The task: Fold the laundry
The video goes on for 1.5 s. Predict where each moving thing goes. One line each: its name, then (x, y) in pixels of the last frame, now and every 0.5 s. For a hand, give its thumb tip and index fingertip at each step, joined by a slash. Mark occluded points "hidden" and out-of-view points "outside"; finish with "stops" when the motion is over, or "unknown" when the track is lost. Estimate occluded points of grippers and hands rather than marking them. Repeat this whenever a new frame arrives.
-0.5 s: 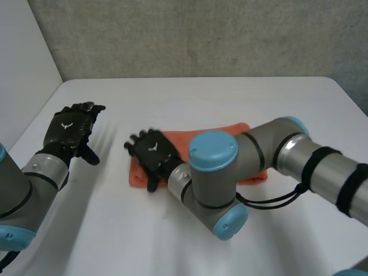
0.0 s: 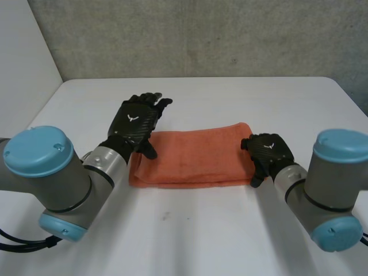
orange towel: (198, 157) (198, 157) (202, 157) (180, 161)
left robot hand: (154, 156)/(171, 101) (145, 162)/(161, 106) (143, 165)/(159, 109) (126, 151)/(135, 92)
right robot hand: (254, 185)/(242, 146) (254, 175)/(248, 158) (267, 173)/(257, 147) (197, 170)/(174, 129)

